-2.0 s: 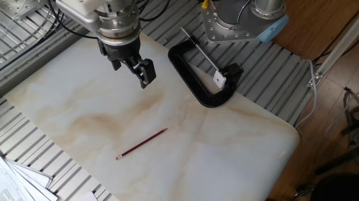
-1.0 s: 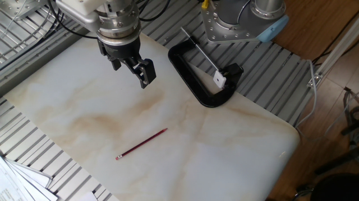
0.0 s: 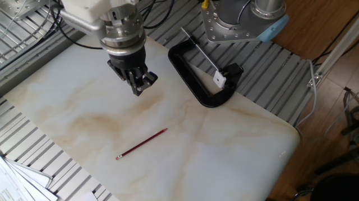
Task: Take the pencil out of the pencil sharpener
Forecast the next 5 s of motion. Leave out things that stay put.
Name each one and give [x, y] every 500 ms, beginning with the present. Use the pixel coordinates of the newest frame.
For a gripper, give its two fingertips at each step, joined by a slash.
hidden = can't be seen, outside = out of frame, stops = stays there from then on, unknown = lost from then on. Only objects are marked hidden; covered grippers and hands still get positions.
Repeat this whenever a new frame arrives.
gripper: [142, 93]/[137, 91] [141, 97]/[136, 95] [139, 110]/[131, 105] [137, 108]/[135, 107] [138, 113]/[136, 112] [138, 129]/[127, 122] [140, 127]/[131, 120] [138, 133]/[129, 125] [142, 137]/[132, 129] [143, 145]/[134, 136] [141, 152]/[132, 144]

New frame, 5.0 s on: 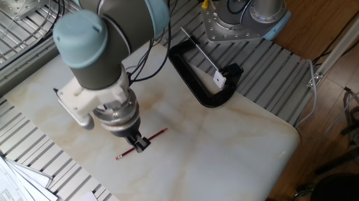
gripper: [141, 151]/[132, 142] [140, 155]/[131, 147] [137, 154]/[128, 145] [134, 150]/[126, 141] [133, 155]/[125, 145] [135, 154]/[129, 147] [132, 152]/[125, 145] [132, 153]/[125, 144] [135, 156]/[129, 148] [136, 154]/[130, 147] [136, 153]/[131, 146]

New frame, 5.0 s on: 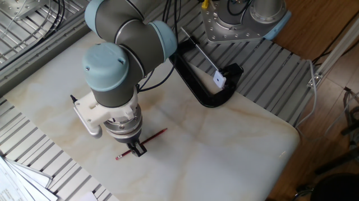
red pencil: [142, 144] [142, 144] [141, 144] [141, 145] [141, 145] [141, 145] [141, 145] [141, 144] [140, 142] [138, 135] [135, 128]
gripper: [136, 153]/[131, 146] [138, 153]/[132, 146] [137, 152]/[134, 149] [136, 150]/[136, 150] [138, 153]/[131, 145] [138, 157]/[131, 149] [137, 157]/[131, 150] [135, 155]/[132, 151] [133, 153]/[133, 152] [130, 143]/[130, 142] [128, 135]/[127, 135]

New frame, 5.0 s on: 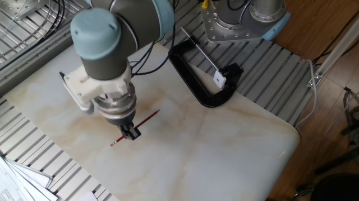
red pencil: [135, 128] [144, 110] [151, 104] [162, 103] [168, 99] [169, 97] [172, 97] [178, 97] [185, 97] [190, 94] [189, 93]
gripper: [127, 136]/[127, 136] [136, 117]/[136, 117] [144, 111]/[144, 110] [154, 109]/[154, 108] [162, 104]/[162, 104] [162, 103]/[161, 102] [161, 102]/[161, 101] [169, 103]/[168, 102] [178, 102]/[177, 102] [183, 99]/[183, 99] [181, 97]/[181, 97]

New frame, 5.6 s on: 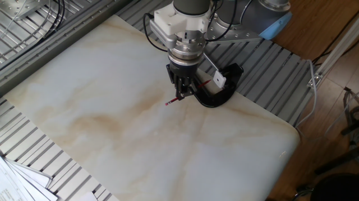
red pencil: [188, 92] [189, 93] [191, 94] [192, 93] [193, 92] [194, 91] [195, 91] [196, 91] [197, 90] [200, 90] [201, 89]
gripper: [181, 97]/[181, 97] [181, 98]/[181, 98] [183, 99]/[183, 99] [185, 98]/[185, 98] [186, 97]/[186, 97] [187, 96]/[187, 96] [188, 96]/[187, 96] [188, 95]/[188, 95] [191, 95]/[191, 95] [193, 94]/[193, 94] [195, 93]/[195, 93]

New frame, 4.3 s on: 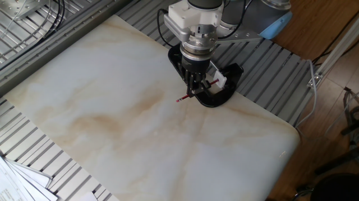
red pencil: [199, 90] [201, 89] [202, 88] [204, 88] stops
gripper: [192, 95]/[192, 94] [194, 93]/[194, 93] [196, 93]/[196, 92] [198, 92]/[197, 92] [200, 92]/[200, 92] [202, 91]/[202, 91] [203, 91]/[201, 89] [204, 92]/[199, 88] [202, 90]/[197, 85] [193, 86]/[193, 85] [179, 86]/[179, 86]

